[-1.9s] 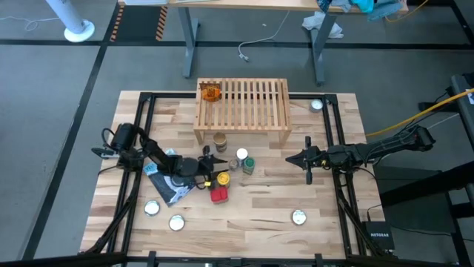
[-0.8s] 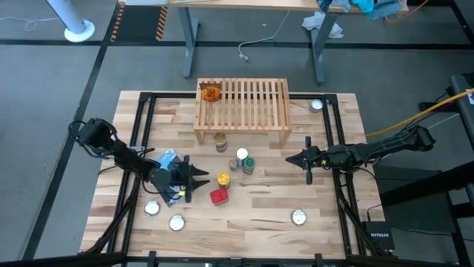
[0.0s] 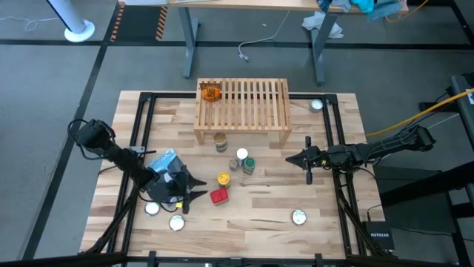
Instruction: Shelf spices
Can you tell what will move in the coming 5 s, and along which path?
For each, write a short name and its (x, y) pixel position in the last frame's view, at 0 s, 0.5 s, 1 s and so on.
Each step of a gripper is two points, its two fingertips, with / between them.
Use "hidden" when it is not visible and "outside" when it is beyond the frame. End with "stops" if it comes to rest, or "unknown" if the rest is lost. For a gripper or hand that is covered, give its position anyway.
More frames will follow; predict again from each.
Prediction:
red-lidded spice container: (219, 196) (219, 196) (219, 196) (219, 196) (219, 195) (219, 193) (219, 192) (218, 190) (217, 190) (214, 192) (205, 170)
robot's left gripper: (207, 184)/(208, 191) (210, 188)/(211, 200) (210, 189)/(213, 204) (214, 187)/(218, 202) (219, 186)/(224, 200) (222, 183)/(227, 197) (222, 183)/(228, 196) (222, 185)/(227, 193) (222, 189)/(226, 195) (222, 191)/(224, 198) (211, 166)/(212, 175)

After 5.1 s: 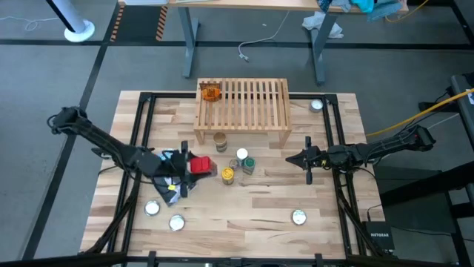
red-lidded spice container: (203, 166) (205, 149) (208, 133) (207, 119) (204, 113) (207, 117) (208, 116) (209, 115) stops
robot's left gripper: (211, 162)/(211, 172) (214, 144)/(215, 153) (215, 126)/(217, 135) (214, 115)/(215, 124) (210, 110)/(211, 118) (213, 115)/(214, 123) (215, 112)/(215, 120) (214, 109)/(215, 119) (213, 104)/(216, 113) stops

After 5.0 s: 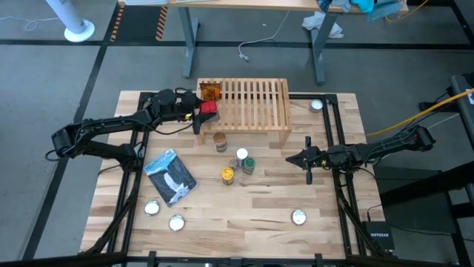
robot's left gripper: (213, 104)/(216, 113) (213, 104)/(216, 113) (214, 105)/(216, 114) (214, 104)/(216, 116) (210, 96)/(213, 110) (193, 118)/(192, 131) (187, 155)/(186, 162) (192, 166)/(193, 173) (205, 167)/(206, 175) stops
robot's right gripper: (286, 159)/(286, 159) (286, 159)/(286, 159) (286, 159)/(286, 159) (286, 159)/(286, 159) (286, 159)/(286, 159) (286, 159)/(286, 159) (286, 159)/(286, 159) (286, 159)/(286, 159) (286, 160)/(286, 160) (285, 162)/(285, 158) (278, 165)/(278, 155)

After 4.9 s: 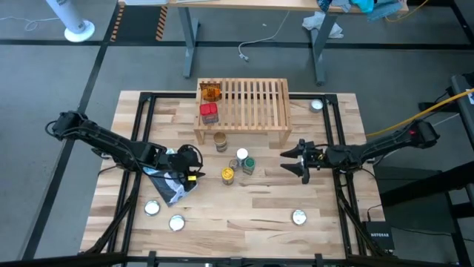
green-lidded spice jar: (249, 165) (249, 165) (247, 166) (245, 167) (244, 167) (243, 167) (241, 171) (240, 173) (239, 173) (240, 173) (236, 156)
robot's right gripper: (280, 164)/(280, 154) (262, 170)/(264, 160) (250, 171)/(253, 161) (247, 169)/(251, 159) (246, 168)/(250, 159) (244, 170)/(248, 161) (236, 174)/(240, 165) (235, 177)/(239, 168) (235, 180)/(238, 171) (236, 178)/(238, 169) (232, 162)/(234, 151)

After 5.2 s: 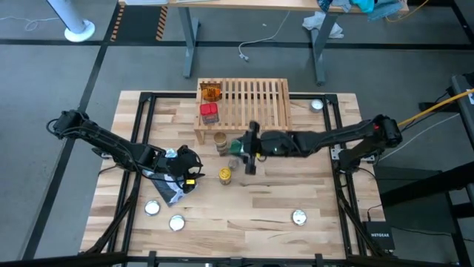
green-lidded spice jar: (235, 148) (236, 107) (236, 100) (235, 95) stops
robot's right gripper: (230, 152)/(232, 141) (231, 113)/(232, 102) (238, 96)/(238, 87) (232, 101)/(232, 92) (231, 100)/(231, 91) (232, 101)/(232, 92) (231, 102)/(232, 90) (233, 97)/(233, 85) (239, 92)/(239, 80) (260, 105)/(259, 93) (281, 140)/(283, 127)

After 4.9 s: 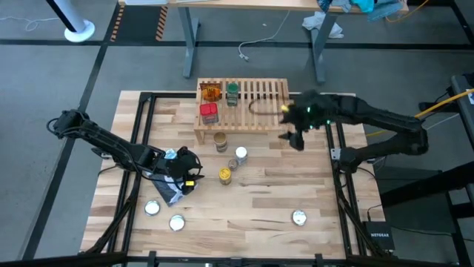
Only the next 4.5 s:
robot's right gripper: (278, 137)/(280, 123) (289, 153)/(294, 139) (289, 155)/(292, 148) (273, 160)/(276, 150) (257, 161)/(260, 148) (245, 162)/(247, 149) (244, 163)/(245, 150) (240, 166)/(241, 153) (241, 168)/(242, 154) (241, 175)/(241, 161)

